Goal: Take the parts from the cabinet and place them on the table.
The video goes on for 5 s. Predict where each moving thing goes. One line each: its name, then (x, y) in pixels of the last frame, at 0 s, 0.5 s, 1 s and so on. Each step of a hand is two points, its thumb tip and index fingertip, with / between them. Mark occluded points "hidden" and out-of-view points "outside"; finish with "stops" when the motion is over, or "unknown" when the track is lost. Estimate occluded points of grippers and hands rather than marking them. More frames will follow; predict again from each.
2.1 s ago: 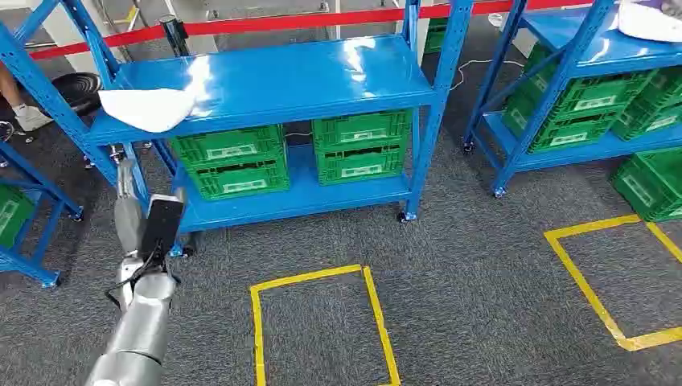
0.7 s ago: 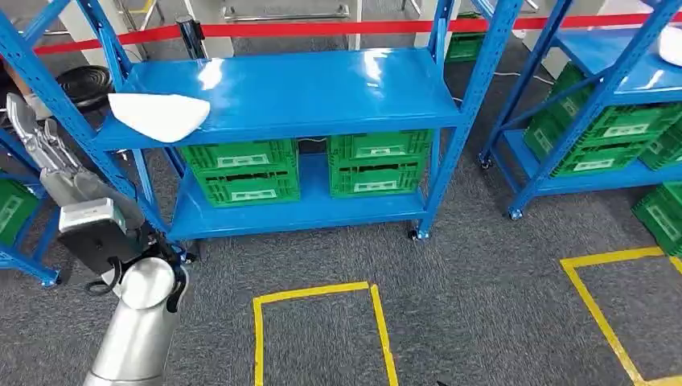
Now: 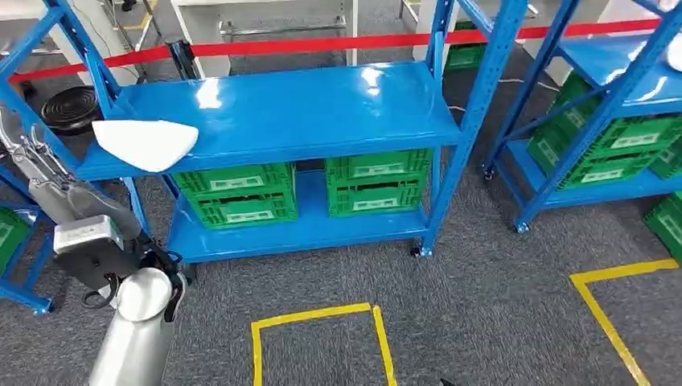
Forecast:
white curved plastic cover: (146, 142) (160, 150) (143, 179) (143, 199) (146, 221) (134, 244) (122, 263) (123, 270) stops
left robot hand: (37, 126)/(2, 108) (35, 124)/(2, 103) (41, 123)/(5, 100) (41, 122)/(7, 100) (40, 123)/(8, 101) (118, 99)/(109, 70) (198, 83)/(214, 54) (216, 86)/(238, 63) (214, 91)/(238, 69) (184, 109)/(206, 90) (145, 130)/(166, 114)

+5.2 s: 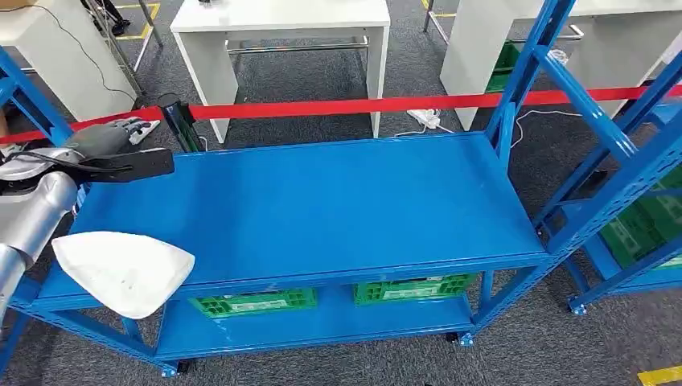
white curved plastic cover: (125, 270) (125, 270) (125, 270) (125, 270) (124, 271) (124, 272) (125, 278) (123, 286) (121, 287) (123, 286) (130, 291)
left robot hand: (130, 139)/(150, 124) (105, 160)/(125, 140) (81, 182)/(100, 156) (66, 208)/(88, 174) (66, 242)/(94, 196) (66, 275)/(101, 218) (92, 282)/(120, 244) (115, 275)/(130, 254) (121, 273)/(131, 253) (123, 273)/(134, 252) (128, 271)/(137, 247)

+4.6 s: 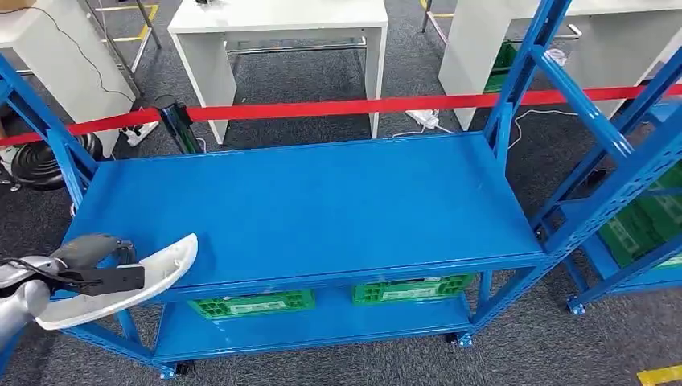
white curved plastic cover: (124, 286) (131, 293) (139, 300) (147, 307) (134, 294) (120, 281) (128, 253) (165, 200) (160, 222) (147, 263) (141, 285)
left robot hand: (124, 273)/(134, 252) (129, 271)/(138, 246) (134, 269)/(142, 241) (139, 267)/(146, 236) (142, 248)/(145, 223) (146, 229)/(144, 211) (164, 198)/(160, 183) (181, 137)/(173, 122) (154, 164)/(143, 150) (118, 214)/(105, 202) (110, 239)/(95, 229)

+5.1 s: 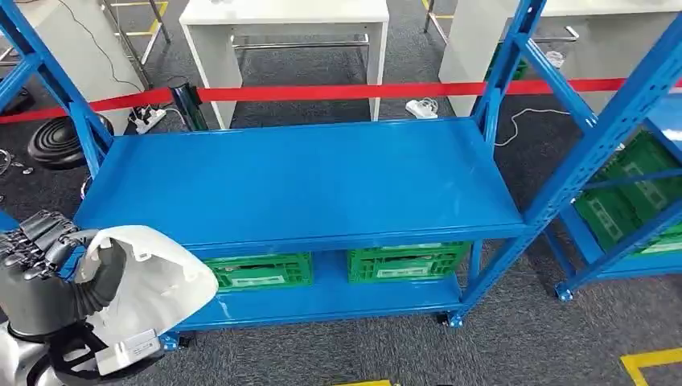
white curved plastic cover: (141, 288) (135, 290) (145, 271) (155, 267) (152, 281) (143, 278) (136, 282) (135, 282) (140, 278) (140, 267) (143, 259)
left robot hand: (110, 243)/(95, 234) (104, 243)/(90, 234) (117, 224)/(102, 215) (124, 216)/(108, 207) (116, 224)/(100, 220) (101, 222)/(86, 217) (87, 229)/(70, 225) (83, 231)/(66, 227) (91, 223)/(75, 220) (90, 210)/(74, 208) (96, 199)/(79, 195)

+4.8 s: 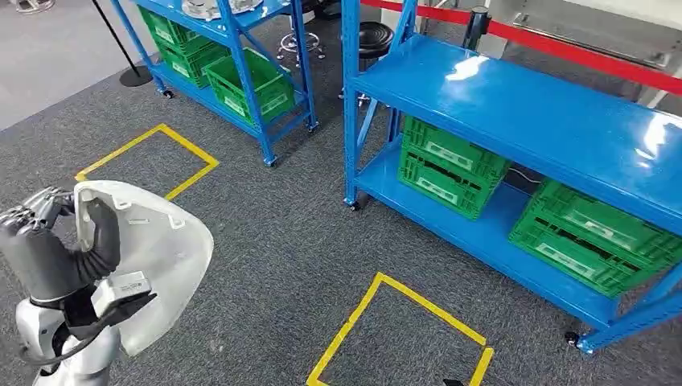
white curved plastic cover: (142, 259) (145, 259) (141, 273) (141, 276) (134, 279) (135, 271) (136, 261) (136, 254) (139, 253) (140, 250) (143, 247)
left robot hand: (92, 199)/(76, 196) (103, 199)/(85, 194) (103, 209)/(87, 204) (105, 211)/(88, 206) (97, 212)/(79, 207) (102, 201)/(85, 197) (102, 190)/(86, 187) (100, 184)/(84, 180) (104, 182)/(88, 177) (104, 178)/(88, 174) (108, 175)/(92, 171)
human hand: outside outside outside outside outside outside outside (86, 5)/(94, 18) (161, 0)/(167, 7) outside outside

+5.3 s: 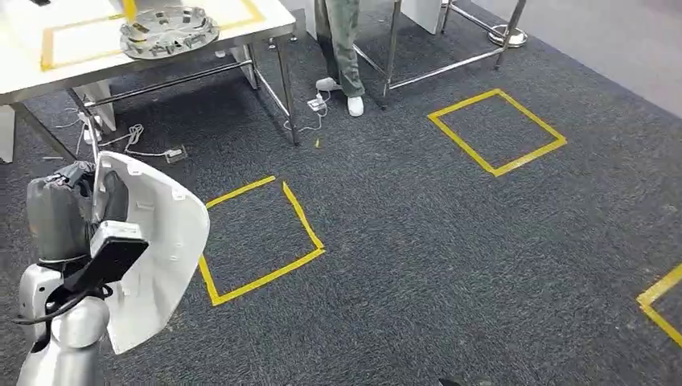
left robot hand: (111, 173)/(95, 170) (114, 177)/(97, 173) (101, 177)/(84, 173) (102, 175)/(85, 172) (106, 172)/(88, 168) (105, 175)/(88, 172) (104, 176)/(88, 172) (101, 177)/(85, 173) (102, 179)/(85, 175) (98, 177)/(81, 173) (103, 176)/(87, 170)
human hand: outside outside outside (473, 0)/(476, 4) outside (503, 1)/(505, 11) (506, 2)/(508, 12) (511, 3)/(514, 15) (532, 14)/(529, 29) (542, 25)/(537, 40) (559, 31)/(555, 46)

